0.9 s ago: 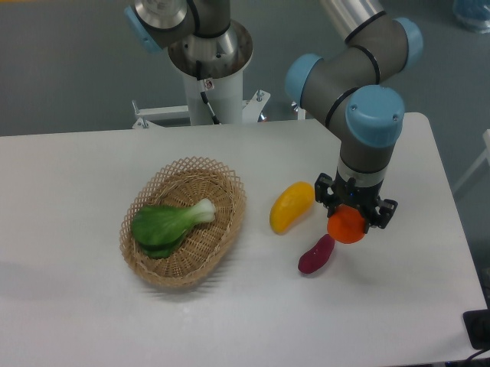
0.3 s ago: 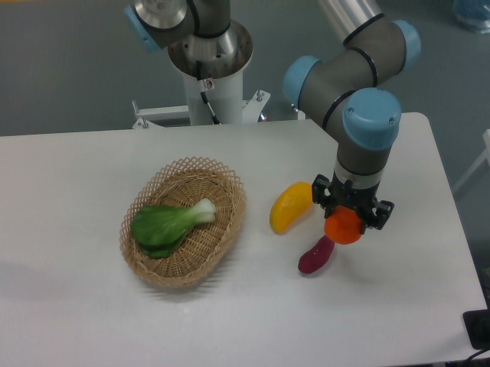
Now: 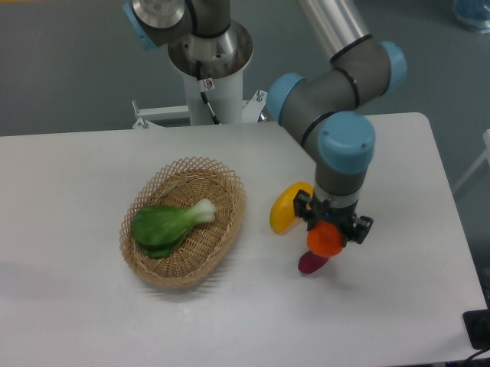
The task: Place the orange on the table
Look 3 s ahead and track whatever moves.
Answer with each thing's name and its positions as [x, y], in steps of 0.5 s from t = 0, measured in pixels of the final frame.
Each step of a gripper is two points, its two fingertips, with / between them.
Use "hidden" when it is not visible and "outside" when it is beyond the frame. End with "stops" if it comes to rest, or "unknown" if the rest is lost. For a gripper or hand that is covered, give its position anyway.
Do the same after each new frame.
orange: [325, 239] [307, 259] [283, 278] [276, 279] stops
gripper: [338, 235]/[324, 229] [316, 258]/[302, 253] [293, 280]/[275, 273] [295, 289]/[260, 276] [300, 290]/[259, 275] [338, 278]/[293, 267] [393, 233]/[346, 221]

